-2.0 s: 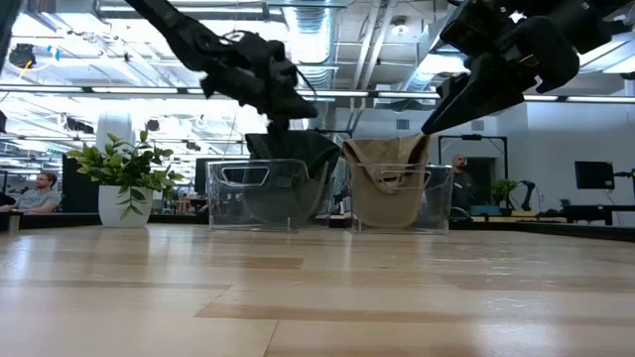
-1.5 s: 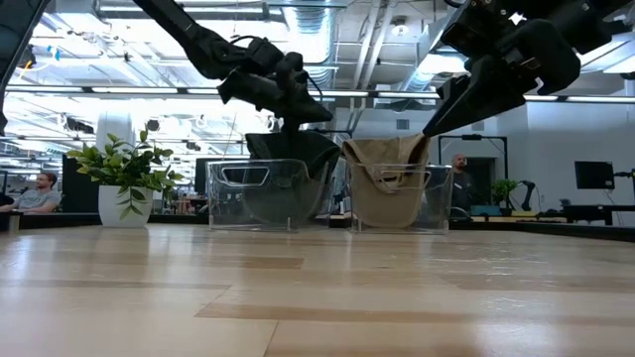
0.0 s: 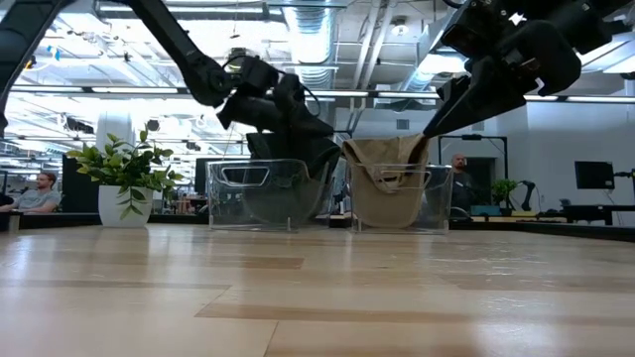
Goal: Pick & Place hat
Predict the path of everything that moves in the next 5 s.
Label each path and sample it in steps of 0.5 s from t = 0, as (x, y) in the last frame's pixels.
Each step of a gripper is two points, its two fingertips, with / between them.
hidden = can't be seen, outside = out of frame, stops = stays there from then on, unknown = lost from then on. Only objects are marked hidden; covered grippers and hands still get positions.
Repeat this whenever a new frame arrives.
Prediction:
robot's left gripper: (334, 132)/(334, 131) (338, 122)/(338, 122) (338, 85)/(338, 85) (296, 79)/(296, 79) (230, 88)/(230, 88) (169, 89)/(169, 88) (141, 89)/(140, 89) (138, 64)/(137, 63) (158, 67)/(158, 67) (181, 79)/(180, 79) (165, 68)/(164, 68)
robot's right gripper: (439, 130)/(426, 134) (439, 132)/(427, 136) (434, 145)/(429, 146) (445, 132)/(437, 136) (477, 28)/(454, 43) (562, 14)/(529, 35) (628, 11)/(576, 33) (625, 74)/(577, 92) (628, 90)/(580, 109) outside/(587, 110) outside/(602, 110)

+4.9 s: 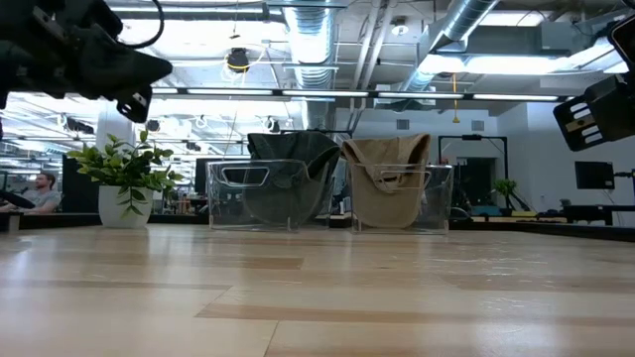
robot's left gripper: (171, 70)/(170, 69) (153, 72)/(152, 71) (155, 84)/(155, 83) (155, 81)/(155, 81) stops

